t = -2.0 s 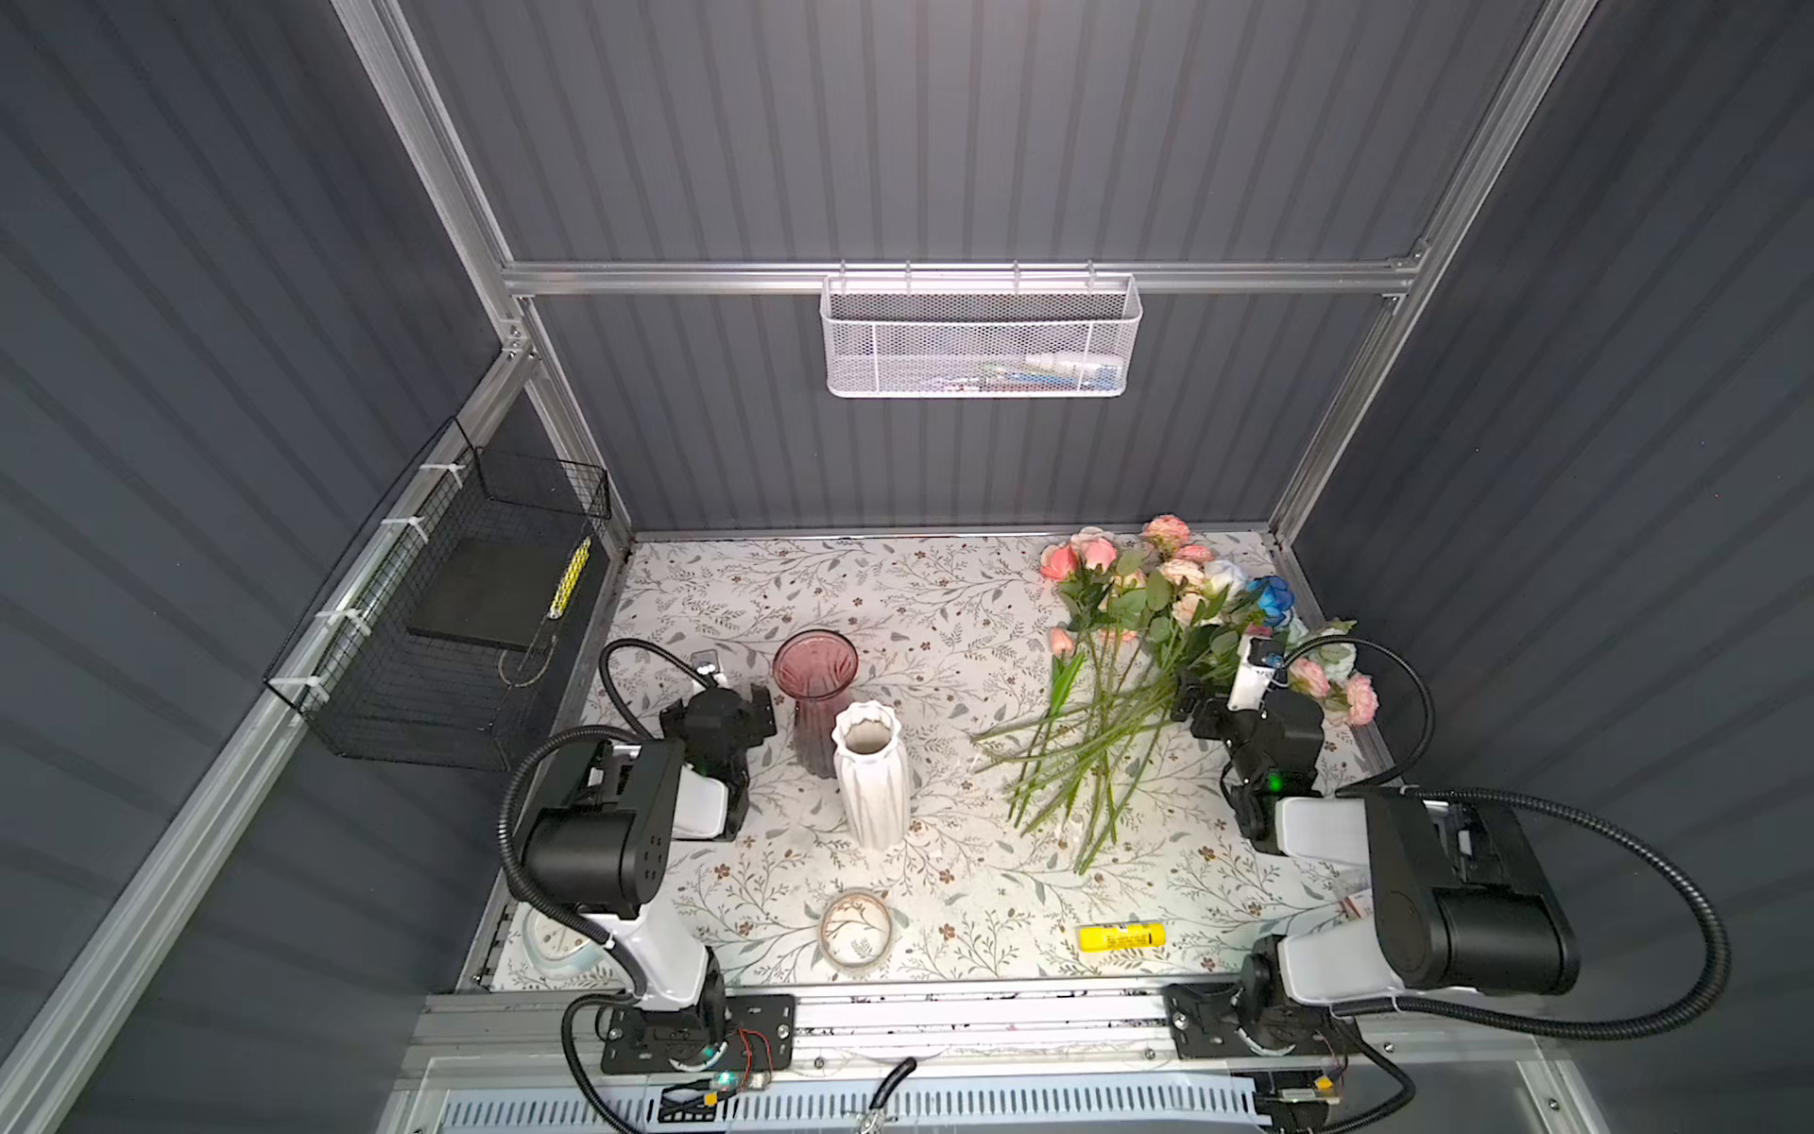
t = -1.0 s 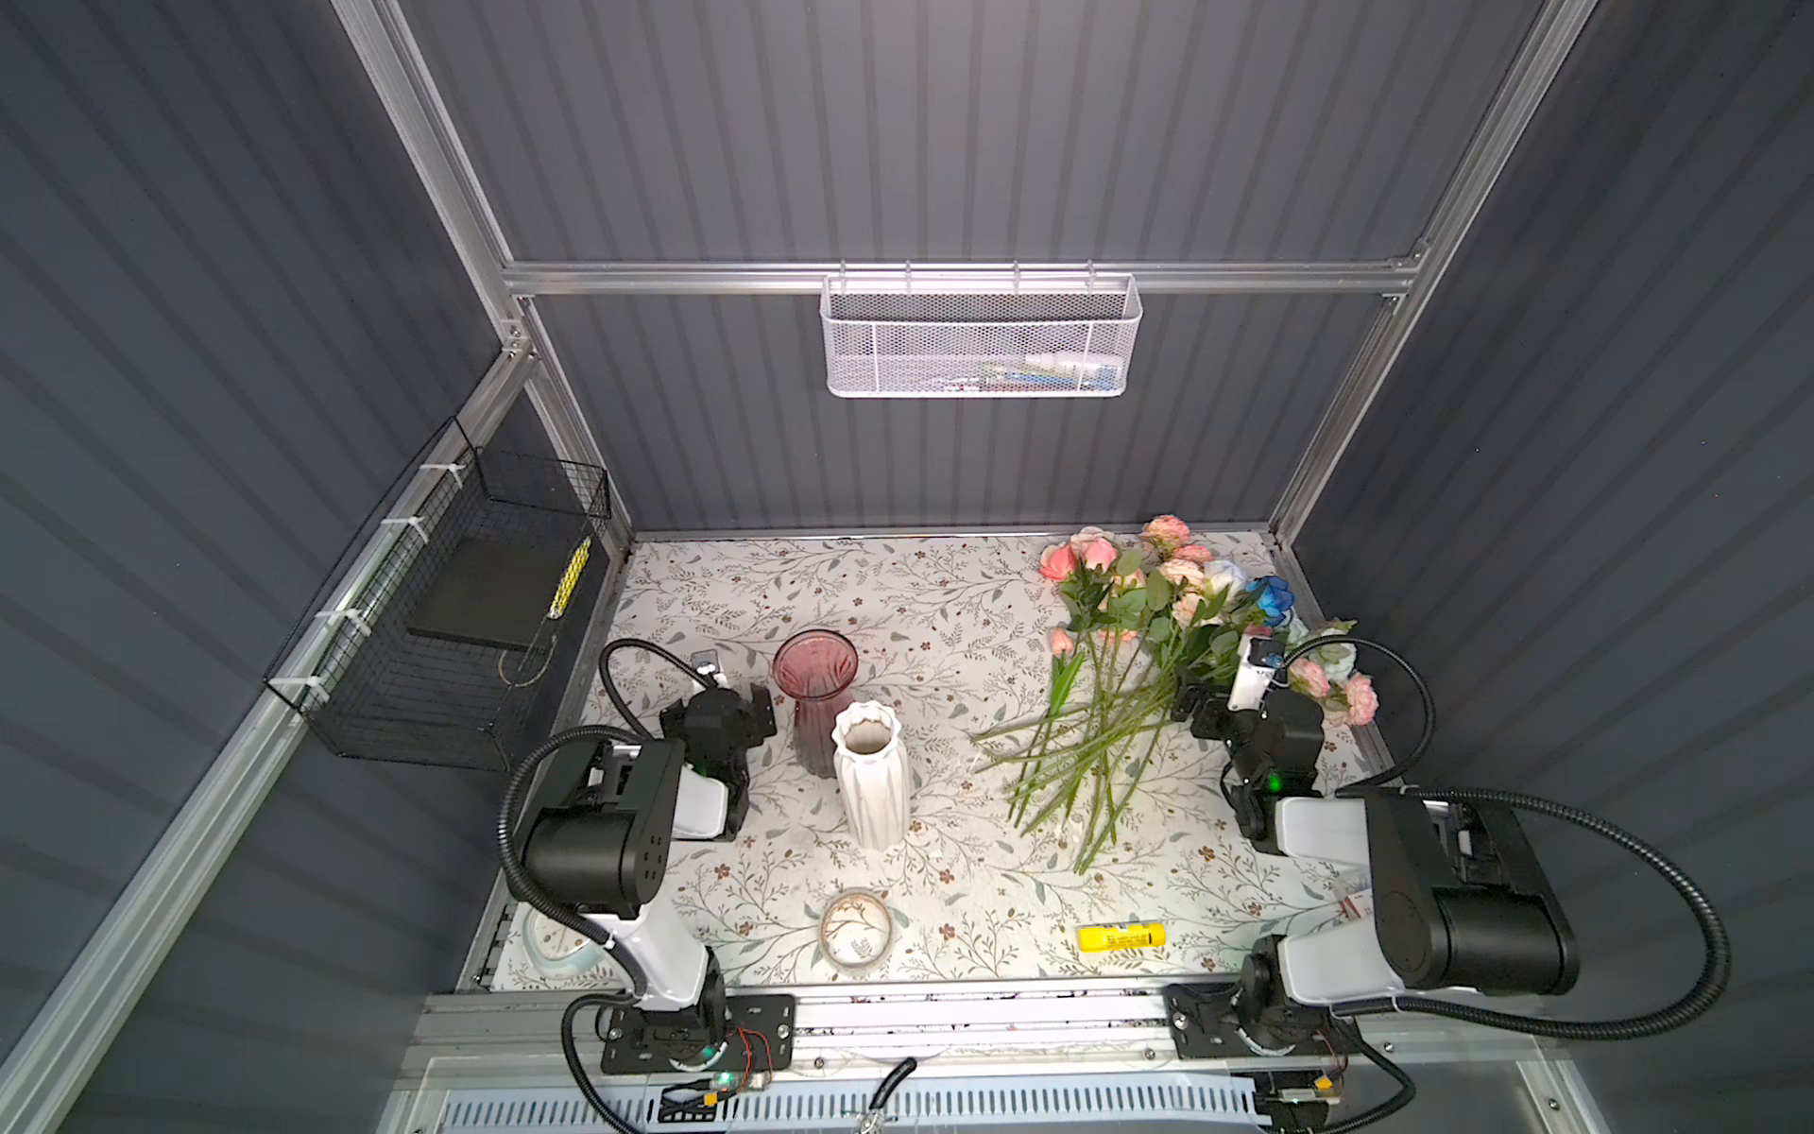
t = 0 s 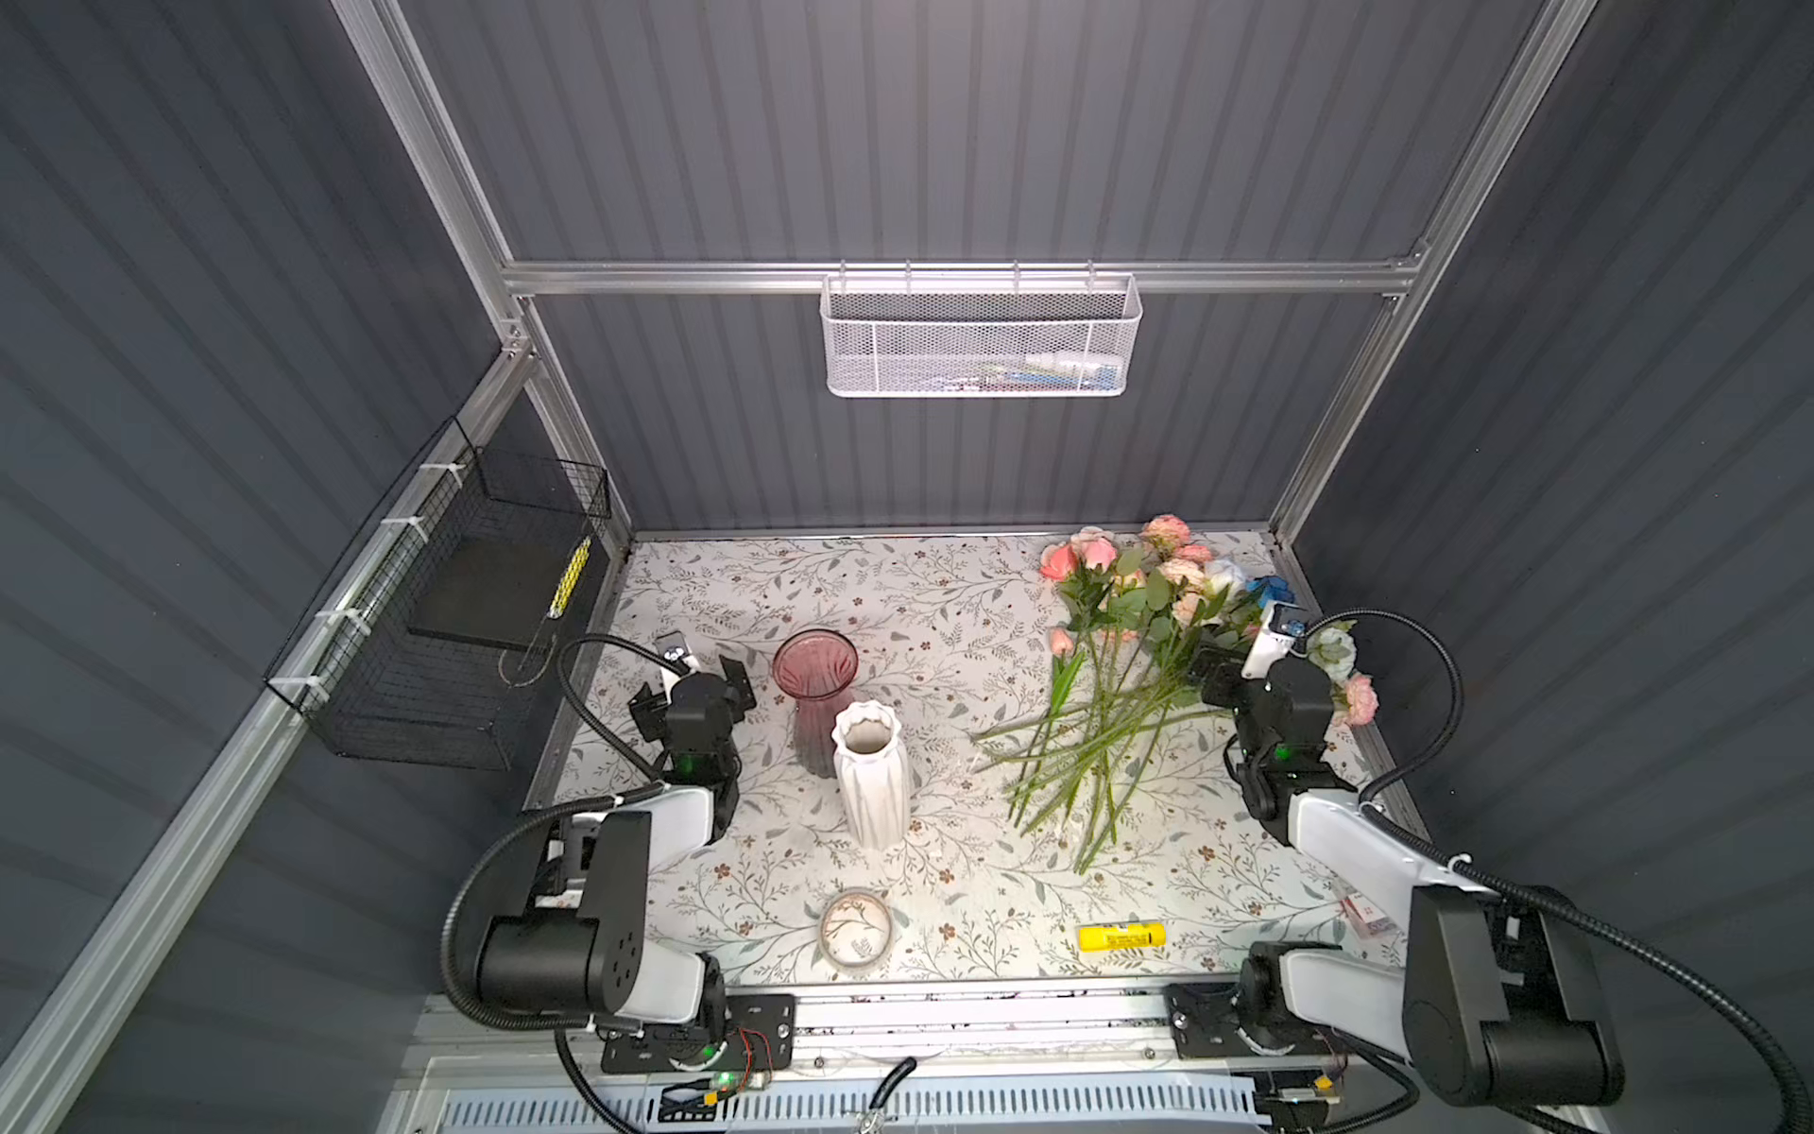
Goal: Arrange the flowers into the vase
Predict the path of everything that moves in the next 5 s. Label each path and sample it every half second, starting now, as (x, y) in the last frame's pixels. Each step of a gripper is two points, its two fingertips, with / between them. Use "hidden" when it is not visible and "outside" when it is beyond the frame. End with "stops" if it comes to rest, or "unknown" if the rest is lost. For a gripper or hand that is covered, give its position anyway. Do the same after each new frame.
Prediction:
white ribbed vase: (873, 777) (873, 777) (873, 777) (873, 777) (875, 777) (884, 780) (894, 782) (925, 744) (936, 714) stops
purple glass vase: (816, 700) (816, 700) (816, 700) (816, 700) (817, 700) (821, 702) (824, 703) (825, 703) (825, 703) (833, 699) (853, 689)
left gripper: (658, 680)/(729, 658) (647, 670)/(707, 634) (663, 664)/(715, 630) (693, 649)/(739, 615) (728, 629)/(766, 601) (757, 629)/(782, 615) (785, 629)/(799, 629) (786, 627)/(797, 632) (782, 629)/(792, 634) (790, 632)/(800, 639) (811, 632)/(822, 644)
right gripper: (1199, 655)/(1258, 644) (1204, 631)/(1248, 614) (1065, 646)/(1107, 631) (941, 717)/(989, 674) (859, 766)/(907, 706) (857, 757)/(890, 719) (856, 747)/(873, 732) (885, 704)/(896, 693) (895, 667)/(906, 659) (910, 655)/(932, 653) (961, 655)/(1009, 663)

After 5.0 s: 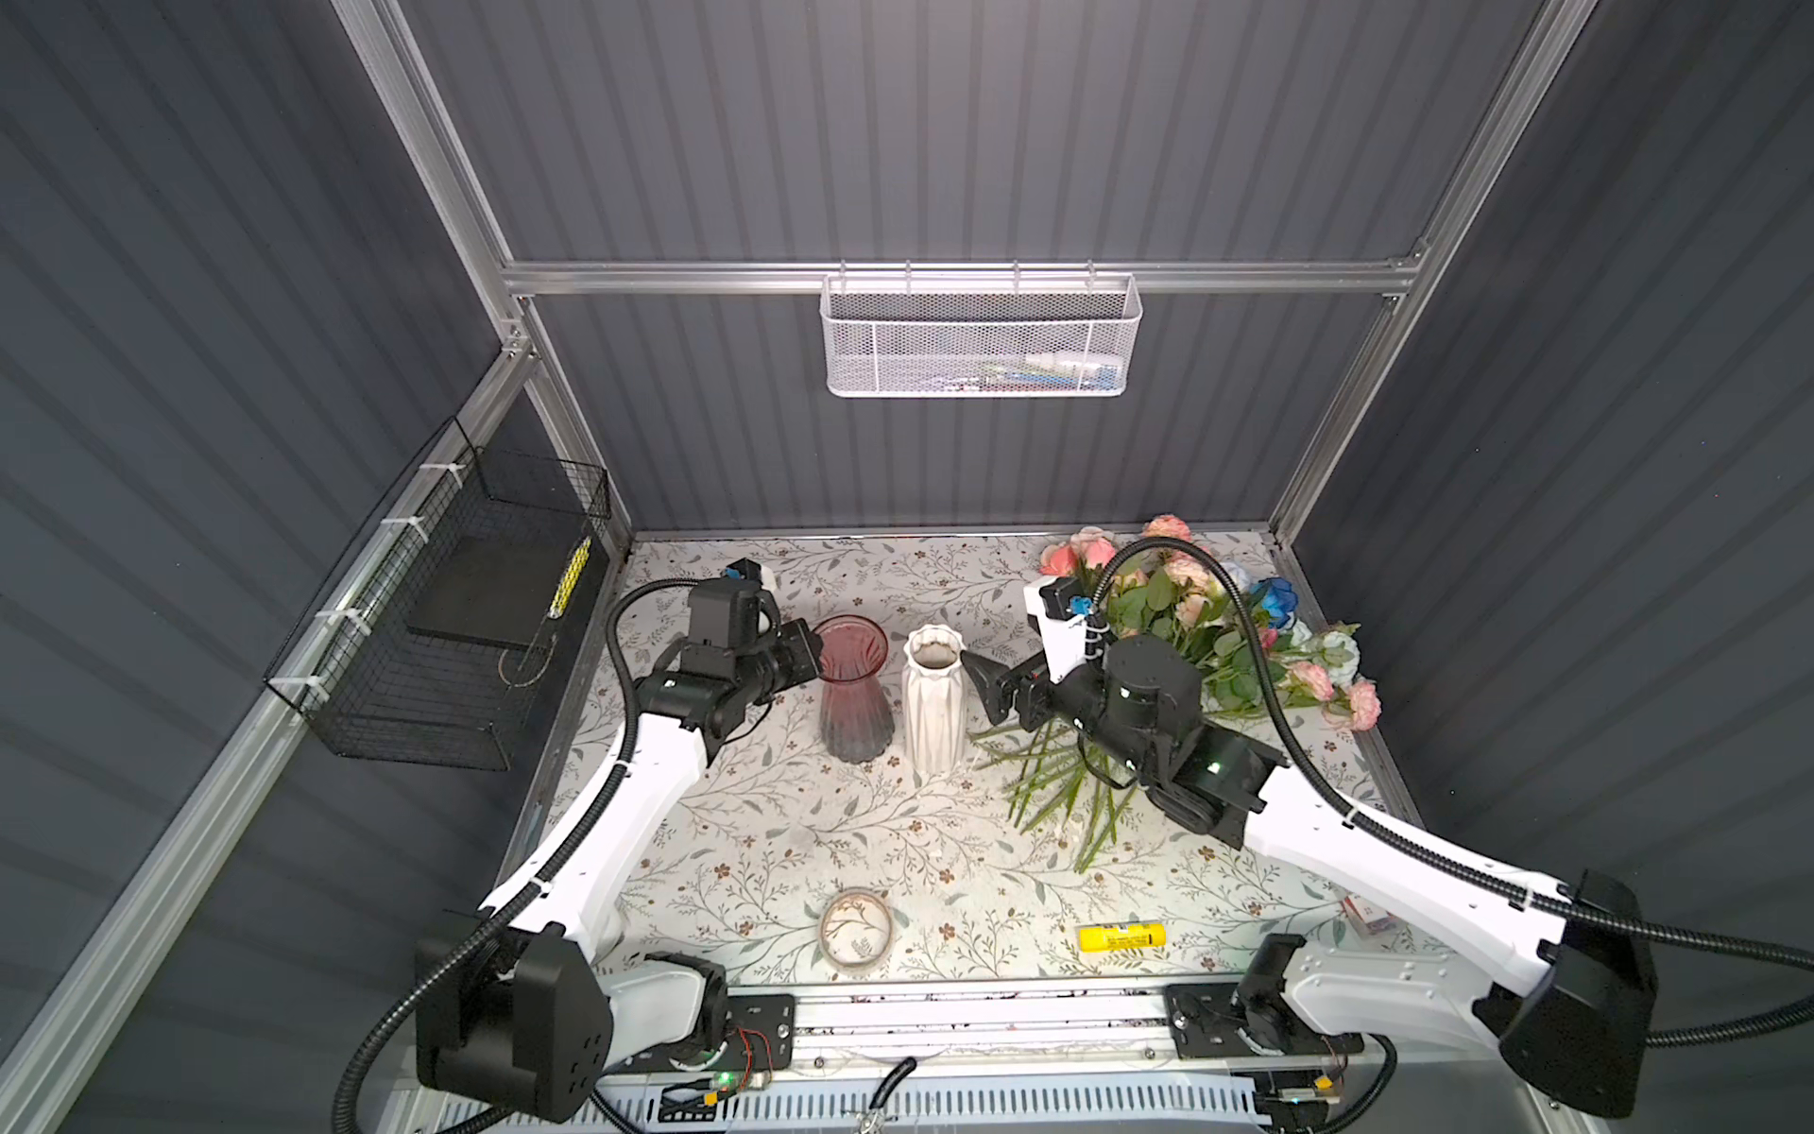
purple glass vase: (853, 689) (847, 650) (839, 612) (833, 581) stops
long-stemmed whitish rose: (1100, 658) (1100, 658) (1100, 658) (1100, 658) (1100, 658) (1100, 658) (1100, 645) (1115, 613) (1181, 502) (1143, 346) (913, 336)
small pink tulip: (1049, 709) (1049, 709) (1049, 709) (1049, 709) (1049, 709) (1049, 709) (1040, 712) (1026, 714) (1003, 714) stops
left gripper: (811, 632)/(822, 644) (800, 566)/(814, 575) (792, 499)/(807, 506) (788, 471)/(807, 475) (802, 601)/(831, 599) (810, 638)/(838, 635) stops
right gripper: (961, 655)/(1009, 663) (988, 666)/(1033, 672) (1015, 679)/(1058, 681) (1046, 690)/(1084, 688) (1088, 696)/(1118, 682) (1092, 675)/(1109, 667) (1093, 666)/(1104, 661) (1105, 653)/(1113, 647) (1150, 586)/(1159, 581) (1117, 487)/(1126, 481) (943, 476)/(951, 469)

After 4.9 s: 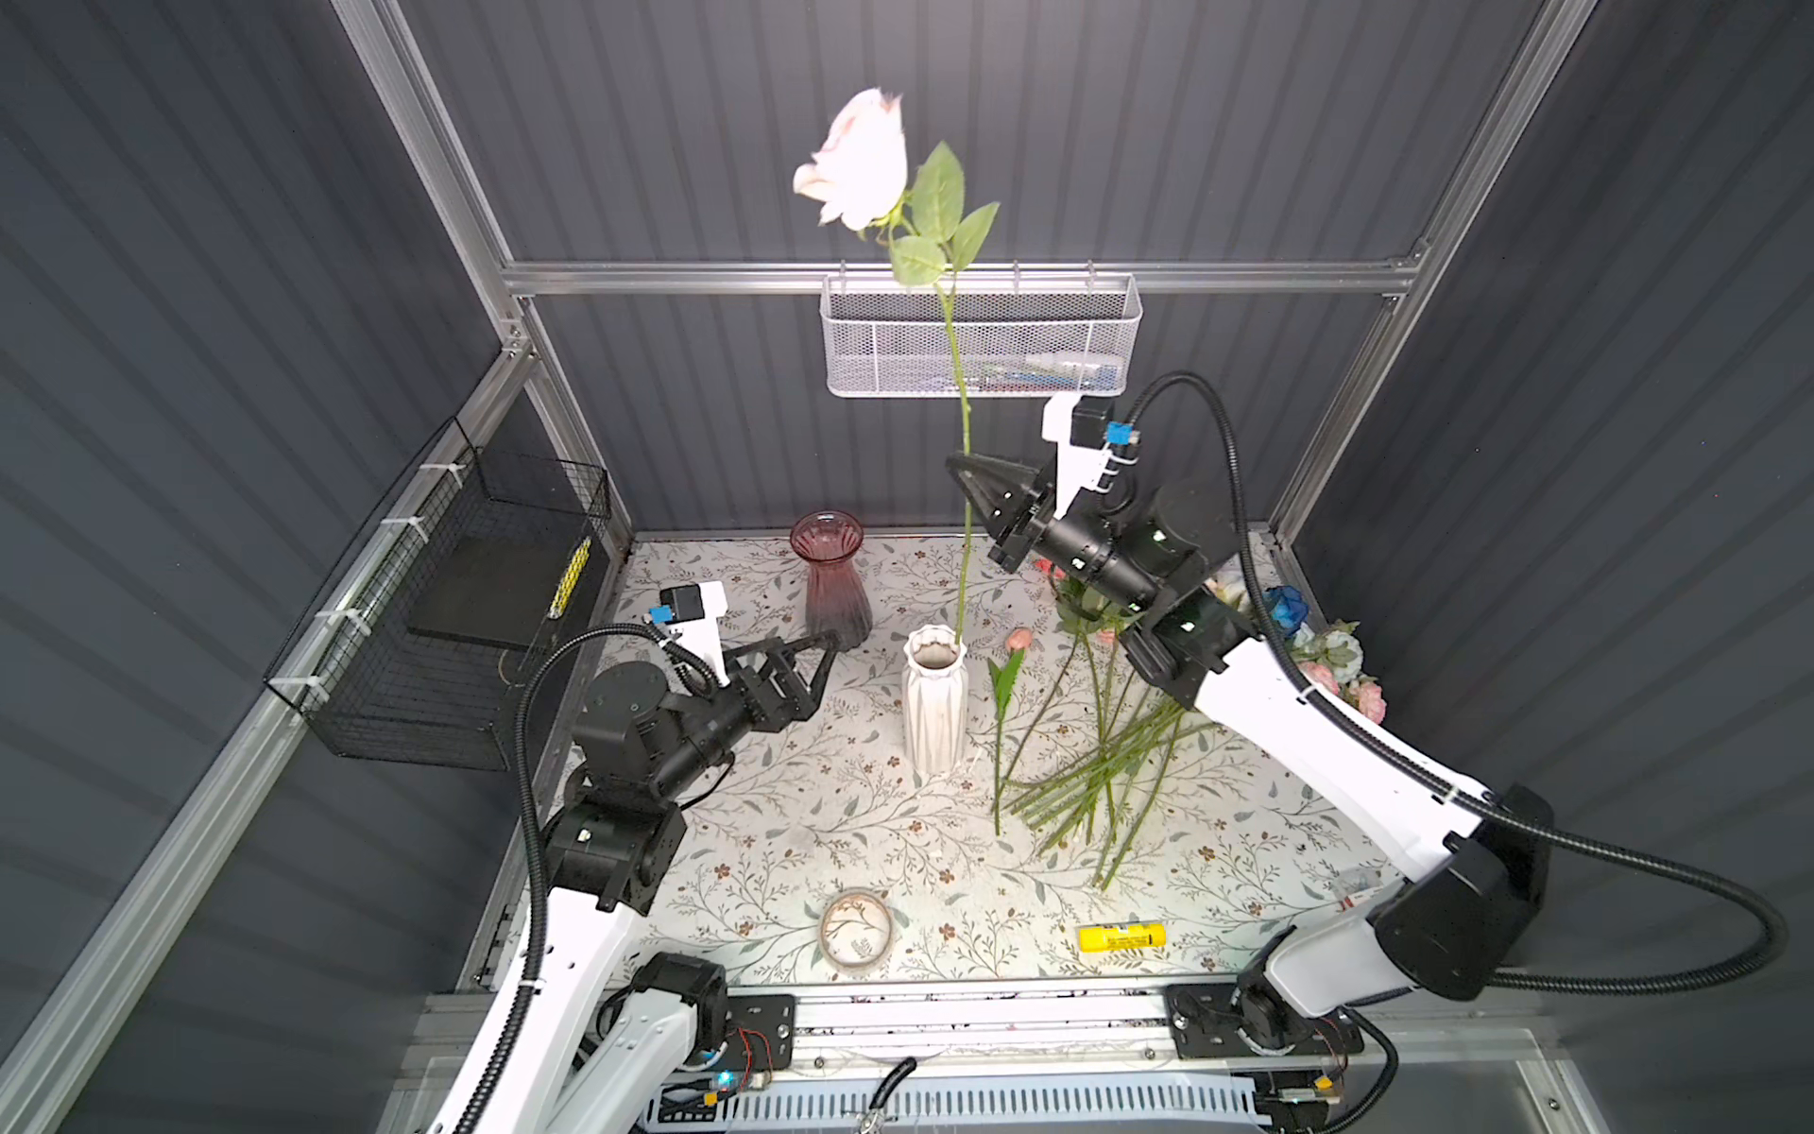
long-stemmed whitish rose: (918, 312) (890, 431) (913, 519) (921, 517) stops
pale pink rose with orange bud: (1066, 658) (1066, 658) (1066, 658) (1066, 658) (1066, 658) (1066, 656) (1069, 646) (1131, 610) (1063, 539) (893, 581) (887, 533)
left gripper: (802, 638)/(836, 632) (805, 644)/(839, 638) (811, 646)/(848, 644) (811, 655)/(848, 652) (810, 661)/(847, 658) (808, 664)/(845, 661) (808, 666)/(845, 663) (805, 655)/(850, 658) (887, 658)/(918, 692) (944, 683)/(966, 726) (952, 661)/(958, 669)
right gripper: (949, 462)/(958, 456) (916, 530)/(924, 522) (955, 576)/(986, 550) (1014, 638)/(1040, 614) (1056, 680)/(1077, 661) (1053, 670)/(1069, 662) (1063, 663)/(1071, 658) (1114, 646)/(1120, 641) (1049, 604)/(1057, 598) (910, 649)/(918, 641) (949, 652)/(966, 624)

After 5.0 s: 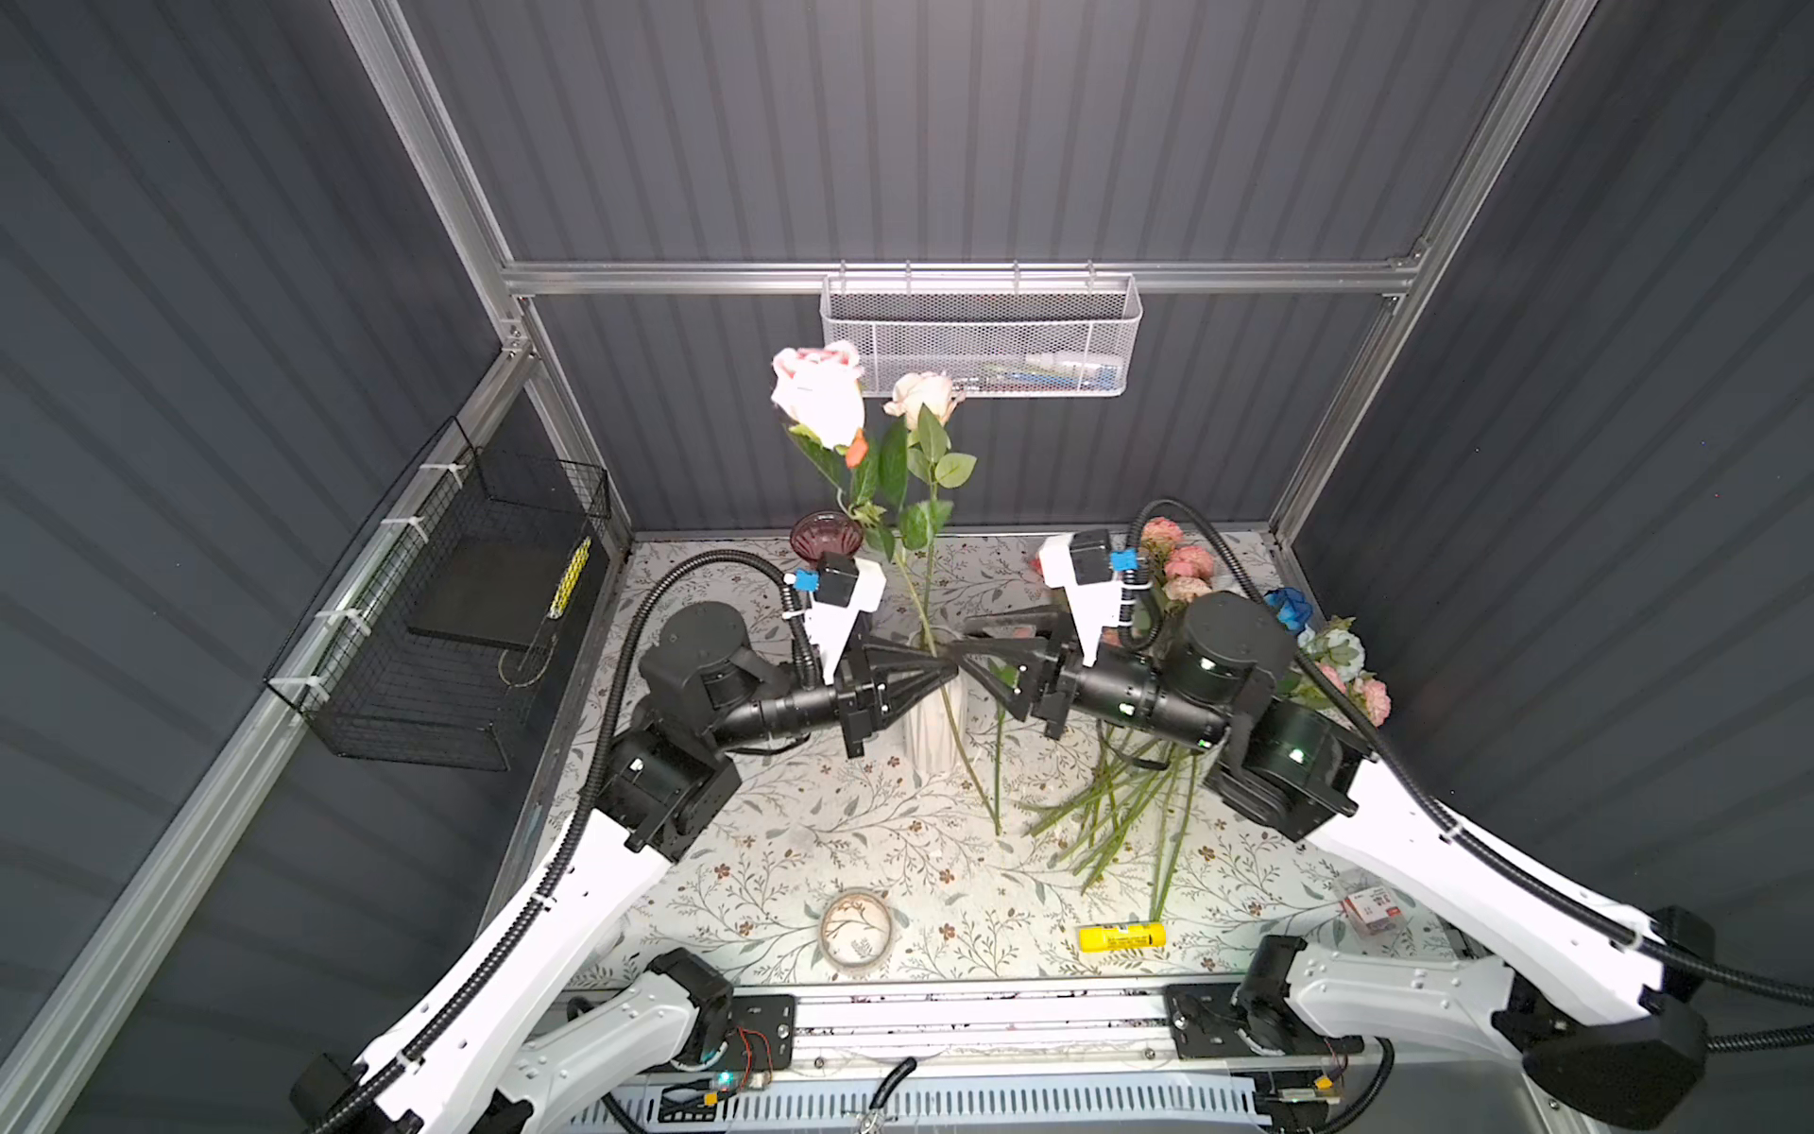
pale pink rose with orange bud: (887, 533) (892, 422) (929, 444) (952, 510) (966, 550) stops
peach multi-bloom rose stem: (1117, 666) (1117, 666) (1117, 666) (1117, 666) (1117, 666) (1117, 662) (1118, 651) (1120, 641) (1182, 570) (1184, 521) (1101, 501)
left gripper: (952, 661)/(958, 669) (939, 532)/(947, 538) (922, 520)/(936, 526) (882, 526)/(923, 534) (837, 564)/(902, 581) (804, 623)/(880, 650) (803, 643)/(878, 667) (802, 663)/(876, 683) (815, 658)/(885, 681) (866, 653)/(919, 693) (934, 642)/(961, 698)
right gripper: (949, 652)/(966, 624) (1076, 650)/(1099, 619) (1092, 665)/(1119, 637) (1083, 673)/(1118, 648) (1087, 679)/(1124, 658) (1103, 679)/(1131, 663) (1104, 674)/(1124, 662) (1105, 669)/(1117, 661) (1151, 612)/(1161, 606) (1145, 590)/(1154, 583) (1088, 613)/(1100, 600)

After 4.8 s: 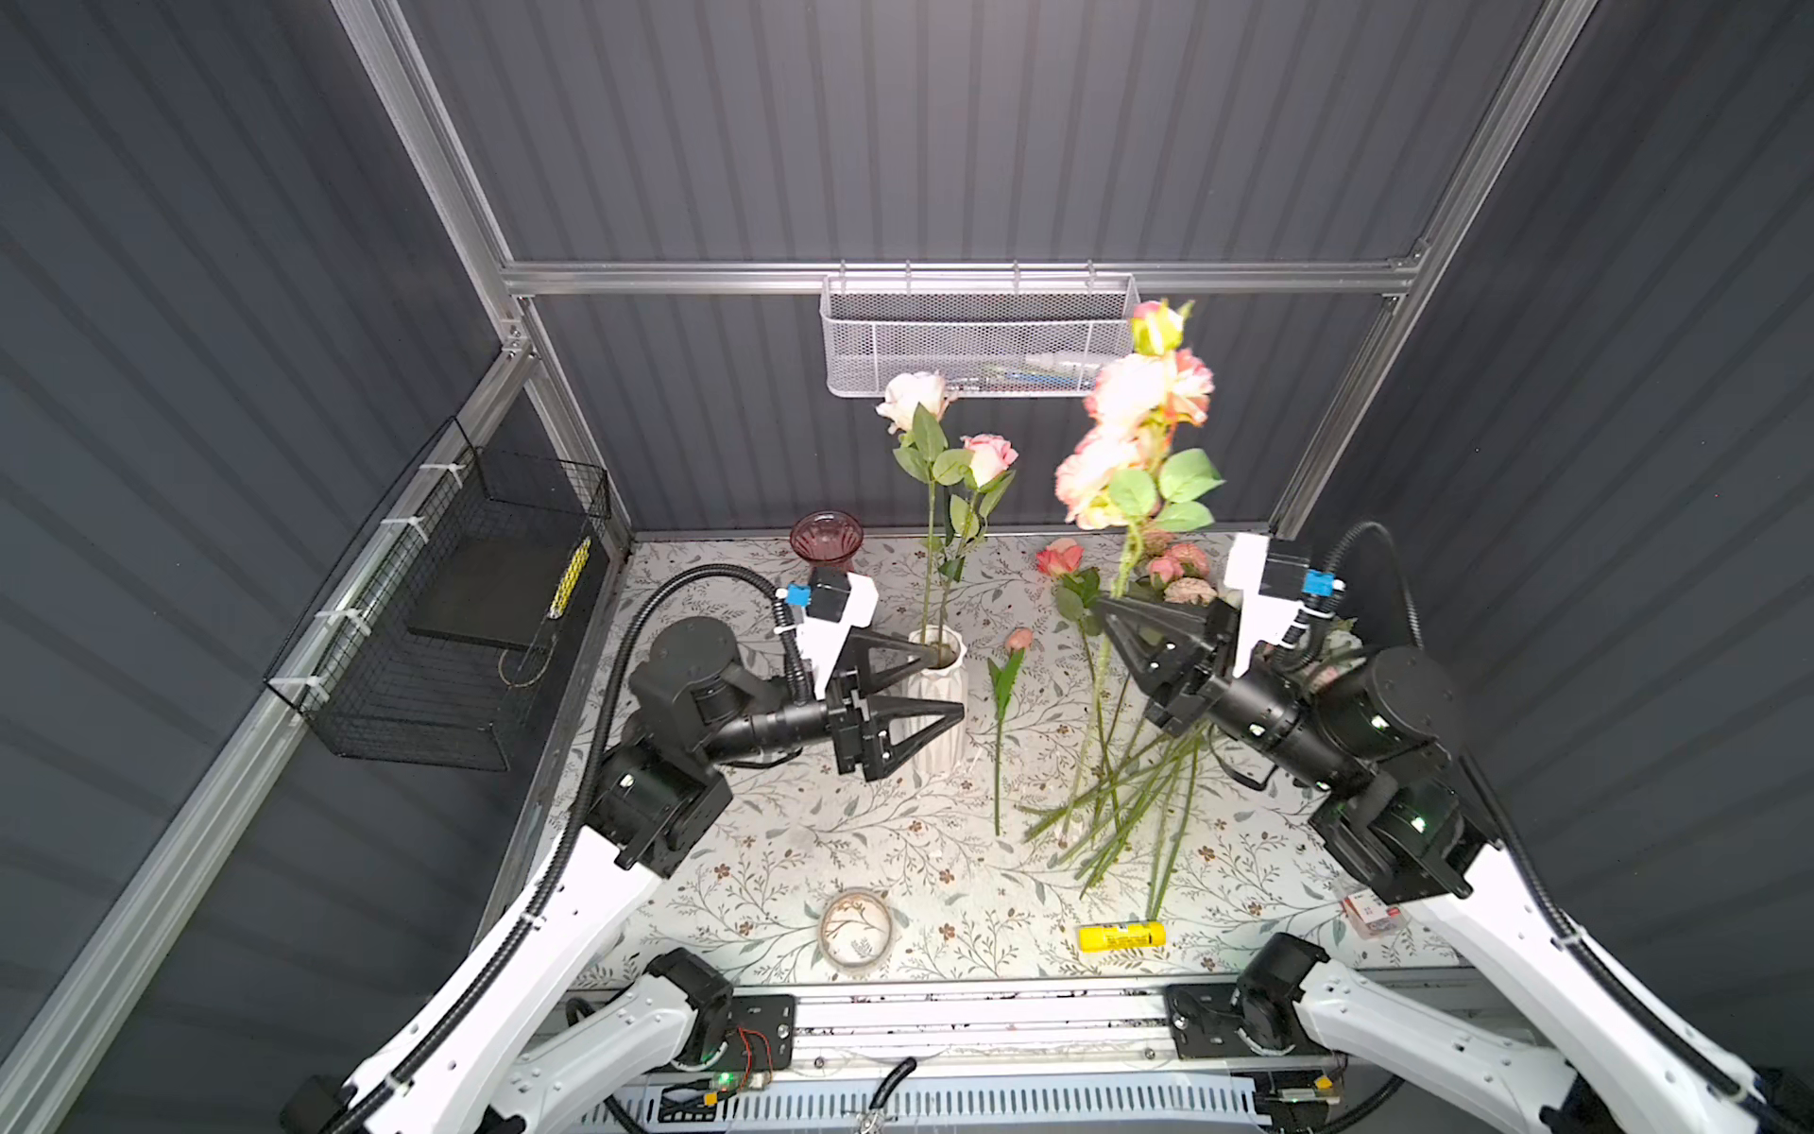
peach multi-bloom rose stem: (1131, 510) (1056, 487) (982, 463) (907, 439) (908, 492) (910, 545) (910, 558) stops
left gripper: (933, 649)/(964, 712) (935, 632)/(958, 677) (938, 615)/(952, 642) (941, 598)/(947, 607) (940, 584)/(947, 593) (938, 570)/(947, 578) (877, 584)/(913, 604) (800, 605)/(870, 639) (779, 629)/(855, 662) (772, 653)/(846, 682) (771, 660)/(845, 689)
right gripper: (1094, 607)/(1103, 598) (1080, 623)/(1095, 603) (1066, 639)/(1087, 608) (1052, 655)/(1080, 612) (1067, 664)/(1098, 623) (1082, 673)/(1116, 633) (1095, 670)/(1129, 645) (1106, 665)/(1140, 658) (1106, 668)/(1138, 662) (1103, 674)/(1132, 663) (1098, 672)/(1116, 665)

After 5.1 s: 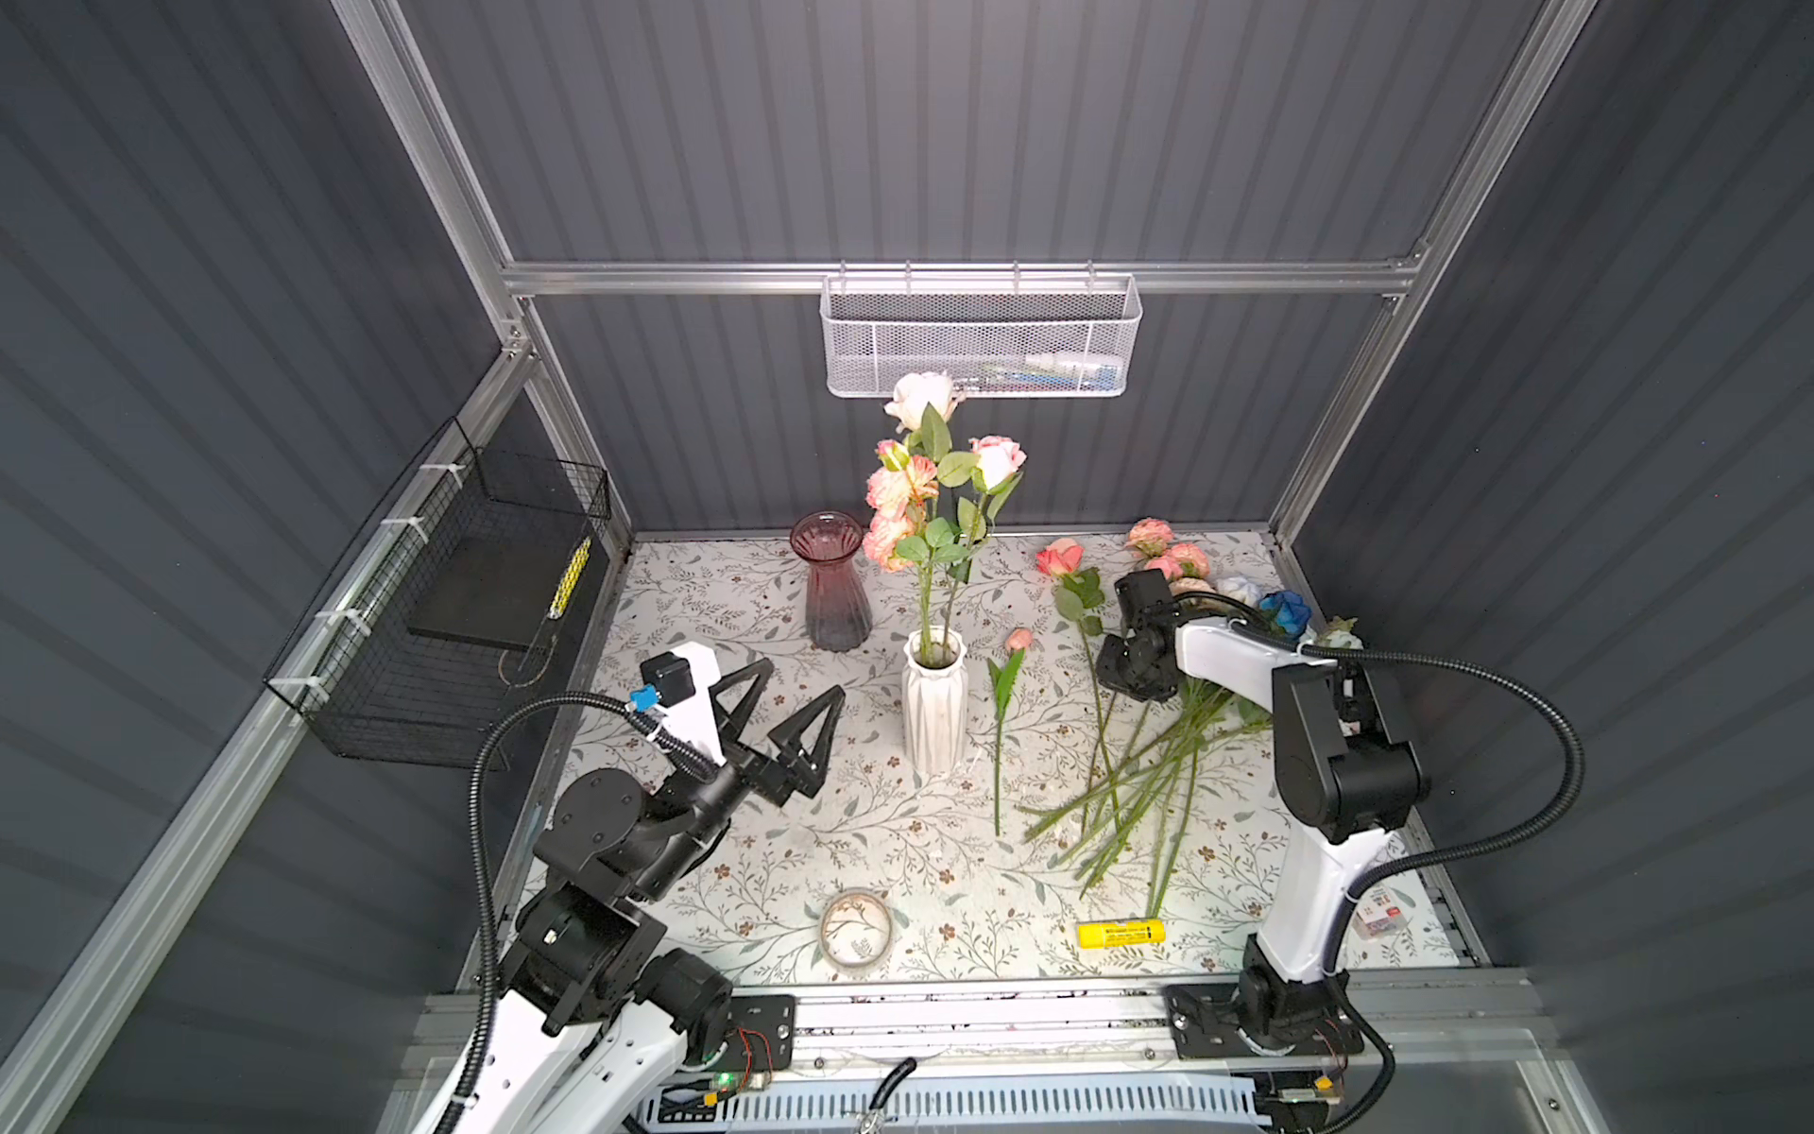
pale pink leafy rose: (1128, 663) (1120, 661) (1179, 574) (1130, 538) (995, 547) (951, 547) (916, 531) (917, 452) (924, 408) (912, 578) (910, 606)
left gripper: (771, 661)/(845, 689) (768, 661)/(842, 689) (772, 649)/(846, 683) (826, 639)/(881, 687) (908, 629)/(938, 691) (919, 628)/(935, 660) (927, 608)/(933, 617) (929, 518)/(934, 526) (933, 462)/(938, 471) (876, 469)/(929, 518) (765, 516)/(845, 577)
right gripper: (1097, 672)/(1111, 666) (1097, 672)/(1108, 663) (1135, 624)/(1145, 617) (1095, 634)/(1102, 627) (991, 691)/(998, 680) (965, 704)/(977, 677) (955, 714)/(973, 673) (1014, 709)/(1036, 666) (1060, 706)/(1085, 663) (1036, 708)/(1069, 661) (1066, 670)/(1104, 661)

